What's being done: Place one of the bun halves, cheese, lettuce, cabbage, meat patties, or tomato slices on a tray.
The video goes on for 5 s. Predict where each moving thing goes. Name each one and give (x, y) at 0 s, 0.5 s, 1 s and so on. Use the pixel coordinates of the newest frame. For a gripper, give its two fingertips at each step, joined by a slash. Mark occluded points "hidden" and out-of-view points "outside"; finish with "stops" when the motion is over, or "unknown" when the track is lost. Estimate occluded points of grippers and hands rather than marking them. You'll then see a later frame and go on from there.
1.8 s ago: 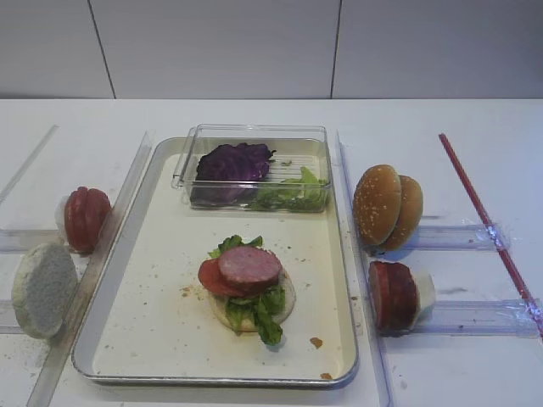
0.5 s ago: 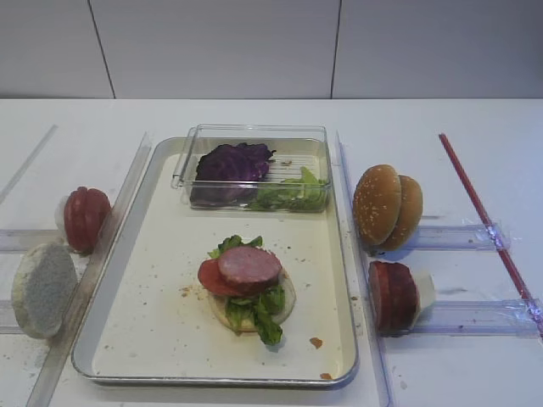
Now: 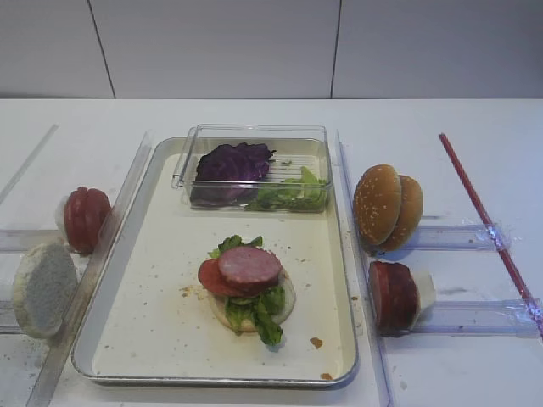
purple cabbage leaf: (227, 168) (227, 168) (227, 168) (227, 168) (227, 168) (227, 168) (227, 168) (227, 168) (227, 167) (226, 163) (225, 148)
robot's left gripper: outside outside outside/(21, 76) (41, 96)/(78, 97) (167, 119)/(201, 122) (206, 146)/(237, 148) (211, 165)/(243, 168) (213, 179)/(240, 182) (226, 181)/(228, 181) (222, 171)/(222, 171) (222, 147)/(223, 147)

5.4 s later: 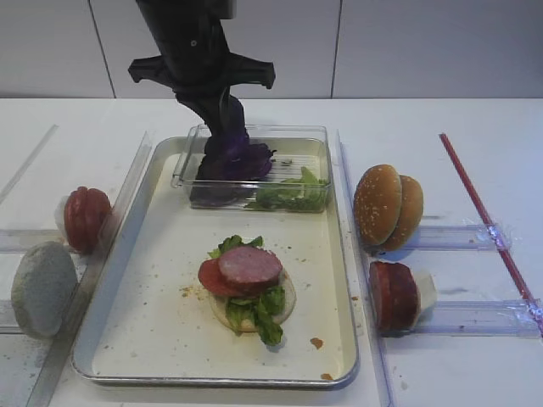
purple cabbage leaf: (227, 131) (219, 113) (220, 156) (222, 200) (229, 237) (240, 258) (247, 261) (249, 263) (250, 266) stops
robot's left gripper: (225, 130)/(225, 130) (213, 114)/(213, 114) (202, 134)/(203, 134) (214, 216)/(214, 216) (224, 238)/(224, 238) (231, 254)/(231, 255) (240, 262)/(241, 262) (236, 267)/(236, 267) (224, 269)/(240, 273) (223, 259)/(249, 264) (232, 227)/(264, 232)

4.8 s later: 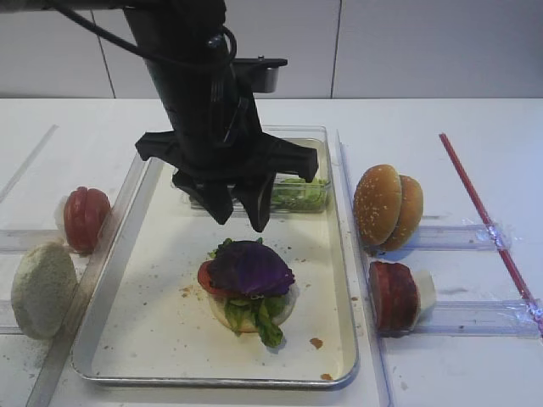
robot's left gripper: (233, 226)/(261, 231) (234, 228)/(267, 233) (187, 181)/(220, 181) (121, 138)/(154, 135) (32, 124)/(67, 122) outside outside outside outside stops

